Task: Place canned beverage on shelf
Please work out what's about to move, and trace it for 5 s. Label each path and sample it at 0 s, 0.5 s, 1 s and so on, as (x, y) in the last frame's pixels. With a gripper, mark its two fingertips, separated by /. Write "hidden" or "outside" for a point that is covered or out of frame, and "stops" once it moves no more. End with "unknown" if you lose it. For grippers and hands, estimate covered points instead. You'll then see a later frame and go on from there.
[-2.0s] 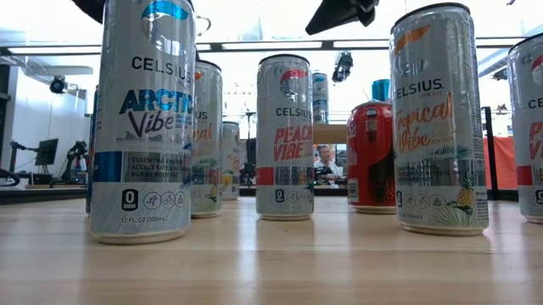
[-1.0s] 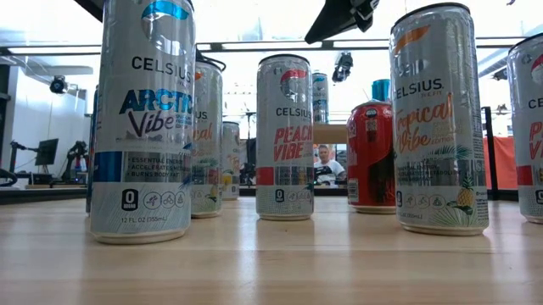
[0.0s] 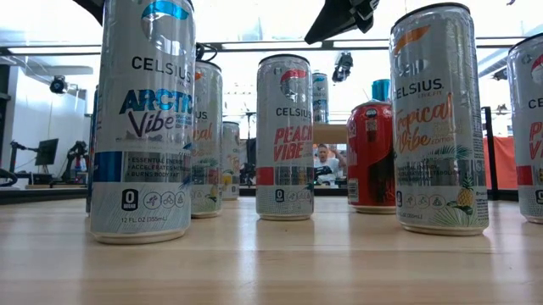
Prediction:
robot's left gripper: (192, 136)/(197, 138) (186, 132)/(199, 134) (183, 139)/(198, 139) (182, 151)/(197, 151) (183, 158)/(200, 158) (183, 161)/(198, 161) (183, 160)/(198, 160) (183, 160)/(198, 160) (184, 163)/(199, 163) (180, 167)/(200, 167) (187, 163)/(204, 164)
robot's right gripper: (306, 42)/(306, 42) (306, 43)/(306, 43) (306, 42)/(306, 42) (305, 42)/(305, 42) (305, 42)/(305, 42) (305, 42)/(305, 42) (305, 42)/(305, 42) (306, 43)/(306, 43) (311, 57)/(311, 57) stops

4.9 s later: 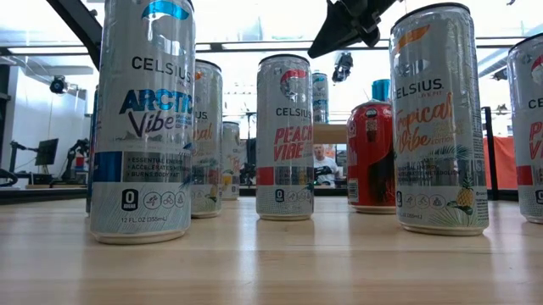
slim red cola can: hidden hidden hidden (206, 17) (221, 18) (227, 18) (231, 19) (262, 8) (285, 0) (288, 0) (291, 0)
robot's left gripper: (186, 164)/(206, 164) (183, 144)/(198, 142) (182, 58)/(193, 43) (201, 18)/outside (217, 18)/outside (222, 16)/outside (221, 14)/outside outside outside outside outside
robot's right gripper: (309, 55)/(309, 55) (298, 42)/(298, 42) (281, 17)/(282, 18) outside/(262, 7) (226, 15)/(253, 14) (218, 30)/(243, 30) (221, 30)/(243, 31) (270, 26)/(287, 27) outside outside outside

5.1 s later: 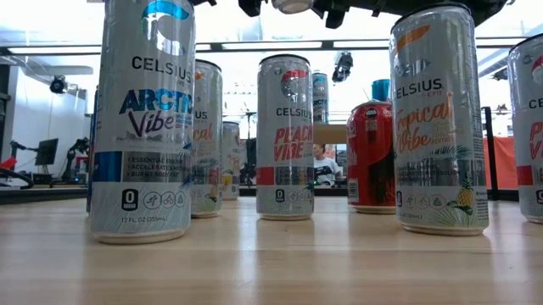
slim red cola can: (291, 0) (288, 0) (243, 17) (245, 41) (246, 42) (246, 38) (246, 33) (261, 39) (293, 49) (332, 71) (349, 87)
robot's left gripper: outside outside (251, 15)/(257, 1) (253, 45)/(263, 35) (252, 37)/(261, 27) (253, 28)/(263, 17) (253, 27)/(263, 17) (252, 27)/(264, 13) (250, 26)/(261, 12) (241, 23)/(251, 8) (223, 15)/(229, 1)
robot's right gripper: outside outside outside/(307, 2) outside/(272, 3) (242, 4)/(264, 14) (238, 7)/(260, 20) (238, 8)/(257, 20) (245, 11)/(263, 22) (287, 35)/(302, 40) (323, 50)/(336, 55) (353, 73)/(368, 77)

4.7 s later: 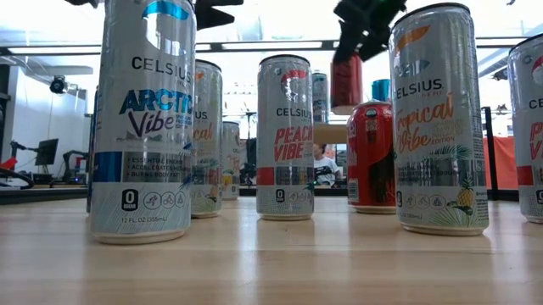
slim red cola can: (346, 83) (352, 89) (357, 95) (356, 97) (357, 97) (358, 97) (360, 97) stops
robot's left gripper: (234, 18)/(243, 2) (215, 13)/(220, 0) (197, 19)/(199, 1) stops
robot's right gripper: (336, 63)/(350, 67) (354, 75)/(370, 79) (349, 77)/(365, 81) (347, 80)/(363, 85) (348, 82)/(364, 86) (349, 83)/(364, 87) (349, 83)/(365, 87) (348, 84)/(366, 88) (341, 61)/(359, 67) (356, 69)/(364, 72) (365, 72)/(365, 72)

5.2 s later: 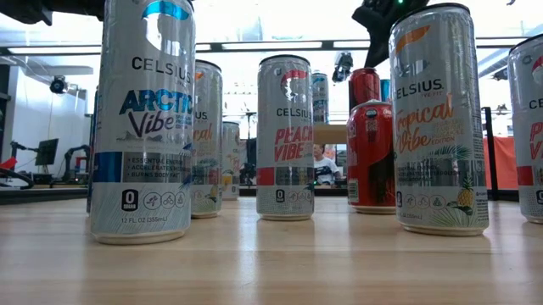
slim red cola can: (365, 97) (365, 97) (367, 97) (374, 97) (385, 97) (395, 97) hidden hidden hidden hidden hidden
robot's right gripper: (366, 68)/(366, 68) (360, 65)/(361, 65) (366, 73)/(366, 73) (372, 74)/(372, 74) (382, 77)/(383, 77) (402, 82)/(402, 82) (408, 82)/(408, 82) (399, 60)/(399, 60) (383, 71)/(384, 71) (400, 88)/(400, 88) (404, 85)/(405, 85)

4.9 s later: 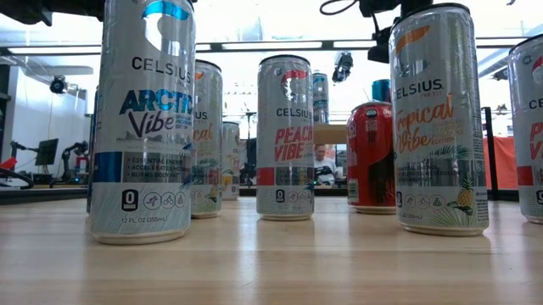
robot's left gripper: (195, 18)/outside (195, 9)/outside (194, 0)/outside (194, 4)/outside (194, 5)/outside (194, 5)/outside (194, 5)/outside (194, 5)/outside (195, 16)/(196, 4) (192, 44)/(188, 17) (188, 47)/(178, 10)
robot's right gripper: (405, 87)/(405, 87) (416, 75)/(417, 75) (413, 81)/(413, 81) (418, 82)/(418, 82) (421, 80)/(422, 80) (414, 82)/(415, 82) (410, 89)/(411, 89) (409, 91)/(409, 90) (391, 69)/(391, 68) (355, 44)/(355, 44) (338, 36)/(338, 36)

